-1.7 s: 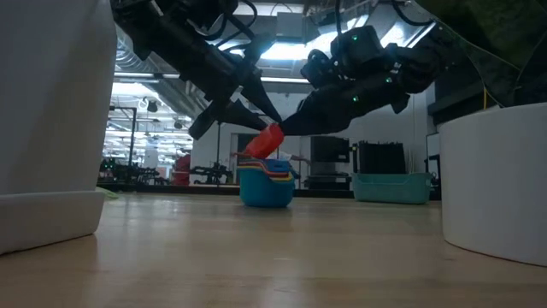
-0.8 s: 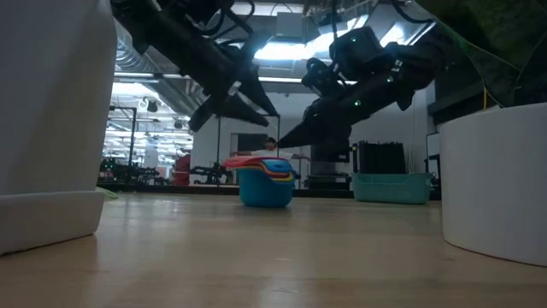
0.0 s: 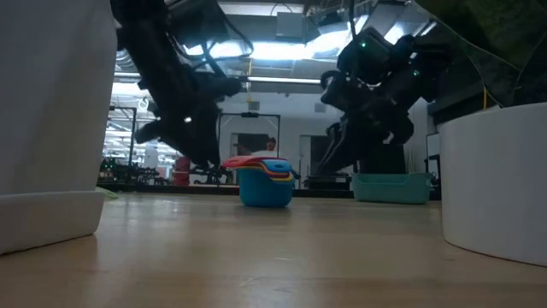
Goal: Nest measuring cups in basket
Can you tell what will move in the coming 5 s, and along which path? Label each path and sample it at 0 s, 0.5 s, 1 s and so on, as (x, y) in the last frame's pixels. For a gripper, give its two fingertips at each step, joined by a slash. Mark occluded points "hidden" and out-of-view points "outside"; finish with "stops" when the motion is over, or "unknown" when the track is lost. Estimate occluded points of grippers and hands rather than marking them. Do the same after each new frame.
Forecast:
red measuring cup: (252, 163) (259, 163) (266, 163) (270, 164) stops
robot's left gripper: (208, 168)/(217, 165) (239, 168)/(248, 162) (257, 154)/(266, 145) (252, 126)/(259, 118) (191, 107)/(195, 103) (102, 118)/(106, 118) (68, 143)/(70, 144) (64, 158)/(66, 159) (53, 166)/(54, 169) (50, 167)/(51, 171) (47, 168)/(50, 171)
robot's right gripper: (321, 174)/(318, 174) (299, 177)/(295, 178) (281, 159)/(278, 161) (303, 138)/(299, 141) (306, 112)/(303, 115) stops

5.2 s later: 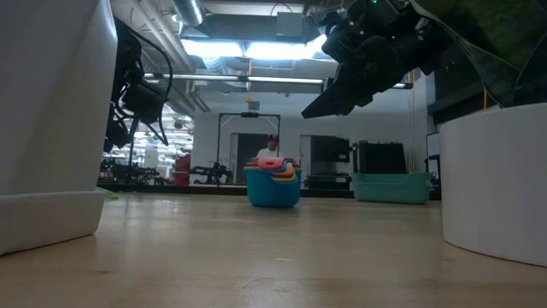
green measuring cup: (85, 192) (85, 192) (85, 192) (89, 189) (99, 183) (115, 175) (144, 185) (192, 194) (198, 195) stops
robot's left gripper: (47, 168)/(50, 171) (62, 169)/(66, 172) (63, 170)/(66, 173) (51, 180)/(54, 183) (45, 186)/(48, 189) (60, 194)/(63, 194) (121, 195)/(125, 194) (199, 177)/(201, 176) (199, 174)/(204, 171) (173, 190)/(182, 187) (176, 192)/(184, 190)

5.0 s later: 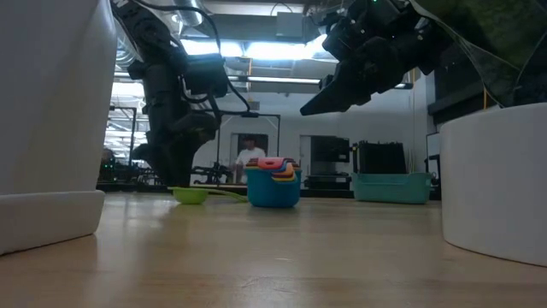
green measuring cup: (198, 195) (196, 195) (222, 162) (248, 129) (273, 97) (278, 117) (280, 126) (280, 127) (291, 162) stops
robot's left gripper: (176, 192)/(184, 190) (180, 191)/(181, 191) (180, 190)/(181, 190) (206, 150)/(206, 150) (265, 98)/(265, 98) (273, 125)/(273, 125) (272, 127)/(272, 127) (272, 127)/(272, 127) (273, 127)/(271, 128) (274, 124)/(272, 123) (260, 133)/(259, 132)
robot's right gripper: (304, 110)/(301, 113) (304, 110)/(301, 113) (305, 110)/(301, 113) (318, 86)/(315, 90) (321, 96)/(321, 100) (314, 94)/(314, 99) (301, 106)/(301, 111) (301, 109)/(300, 115) (301, 110)/(300, 115) (305, 127)/(307, 129) (319, 146)/(321, 147)

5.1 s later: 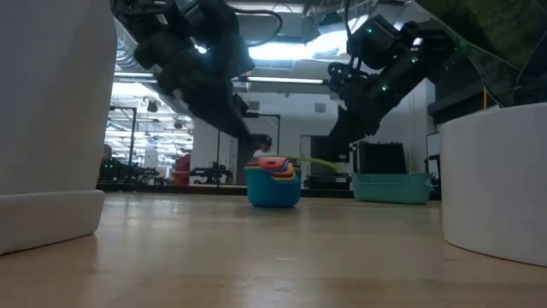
red measuring cup: (272, 163) (272, 163) (272, 163) (271, 163) (272, 162) (275, 161) (278, 164) (279, 164) (281, 164) (284, 165) (285, 165)
green measuring cup: (291, 162) (291, 162) (291, 162) (289, 161) (281, 158) (275, 156) (277, 159) (277, 160) (279, 160) (282, 161) (284, 161)
blue cup with nested colourful measuring cups: (273, 185) (273, 185) (273, 185) (273, 185) (274, 183) (276, 182) (281, 185) (283, 186) (284, 185) (288, 184) (290, 184)
robot's left gripper: (250, 140)/(250, 140) (220, 161)/(219, 160) (237, 188)/(237, 187) (249, 183)/(249, 183) (262, 174)/(261, 174) (260, 175)/(260, 175) (262, 174)/(262, 173) (262, 174)/(261, 174) (263, 173)/(262, 173) stops
robot's right gripper: (322, 150)/(324, 150) (331, 163)/(333, 165) (325, 165)/(327, 166) (313, 176)/(315, 180) (296, 172)/(298, 179) (282, 158)/(284, 165) (297, 177)/(299, 184) (318, 149)/(319, 156) (336, 112)/(336, 120) (335, 113)/(335, 121) (338, 109)/(336, 117)

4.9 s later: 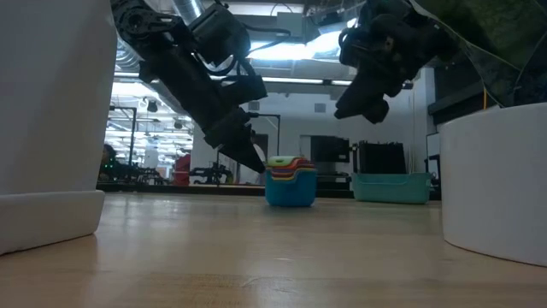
red measuring cup: (285, 165) (285, 165) (285, 165) (285, 165) (285, 165) (285, 165) (285, 165) (285, 164) (284, 163) (287, 160) (310, 144)
green measuring cup: (284, 161) (284, 161) (284, 161) (284, 161) (284, 161) (284, 161) (283, 160) (283, 159) (282, 160) (286, 157) (309, 141)
blue cup with nested colourful measuring cups: (290, 184) (290, 184) (290, 184) (290, 184) (290, 184) (290, 184) (290, 184) (290, 185) (290, 183) (295, 178) (317, 162)
robot's right gripper: (337, 108)/(335, 116) (339, 105)/(338, 130) (337, 114)/(346, 146) (324, 122)/(337, 165) (283, 140)/(299, 187) (261, 139)/(275, 187) (261, 140)/(276, 188) (264, 150)/(276, 186) (266, 156)/(274, 181) (268, 161)/(273, 176) (274, 161)/(278, 175)

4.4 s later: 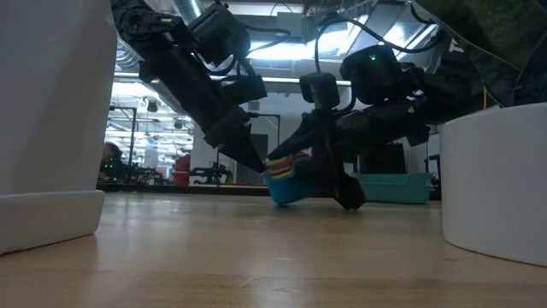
red measuring cup: (283, 163) (305, 148) (328, 132) (353, 120) (385, 127) (388, 109) (395, 133) (401, 157) (396, 153) (394, 146) (392, 144)
green measuring cup: (281, 160) (304, 144) (327, 128) (352, 117) (384, 122) (387, 105) (392, 129) (398, 154) (395, 150) (393, 143) (391, 139)
blue cup with nested colourful measuring cups: (291, 181) (313, 165) (335, 150) (359, 138) (392, 145) (395, 129) (403, 148) (410, 167) (406, 164) (403, 158) (397, 157)
robot's right gripper: (267, 160)/(273, 177) (270, 161)/(275, 175) (292, 147)/(295, 160) (341, 116)/(343, 129) (369, 123)/(371, 136) (374, 98)/(374, 110) (379, 140)/(383, 151) (383, 154)/(388, 164) (377, 140)/(381, 151) (380, 150)/(385, 161) (379, 137)/(382, 149)

